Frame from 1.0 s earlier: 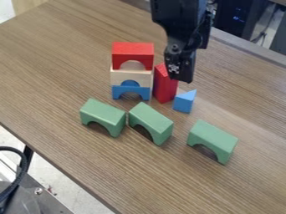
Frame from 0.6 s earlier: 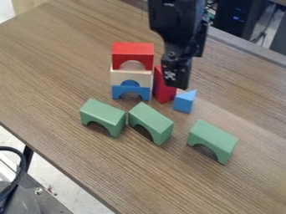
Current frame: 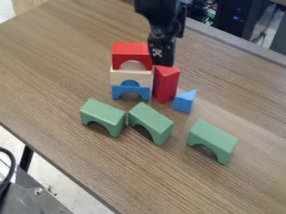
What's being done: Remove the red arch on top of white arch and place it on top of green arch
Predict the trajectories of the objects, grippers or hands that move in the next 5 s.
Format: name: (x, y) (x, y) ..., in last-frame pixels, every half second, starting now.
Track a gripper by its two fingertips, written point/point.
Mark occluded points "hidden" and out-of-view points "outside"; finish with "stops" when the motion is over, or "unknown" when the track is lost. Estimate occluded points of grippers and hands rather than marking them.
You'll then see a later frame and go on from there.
red arch block: (133, 55) (133, 55) (133, 55) (133, 55) (133, 55) (134, 57) (154, 47) (180, 60) (208, 91) (219, 112) (219, 120)
black robot gripper: (163, 65)/(169, 44) (152, 60)/(157, 40) (141, 57)/(145, 37) (129, 55)/(133, 35) (126, 65)/(130, 44) (129, 73)/(131, 56) (148, 64)/(151, 48) (172, 76)/(177, 61) (197, 105)/(204, 91) (207, 126)/(216, 111) (208, 133)/(216, 118)

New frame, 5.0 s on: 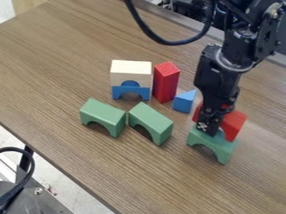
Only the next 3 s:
red arch block: (219, 120) (222, 125) (222, 127) stops
black robot gripper: (208, 133)/(216, 118) (210, 137)/(218, 122) (210, 138)/(218, 123) (209, 139)/(218, 124) (207, 140)/(218, 122) (204, 142)/(220, 117) (205, 142)/(221, 117)

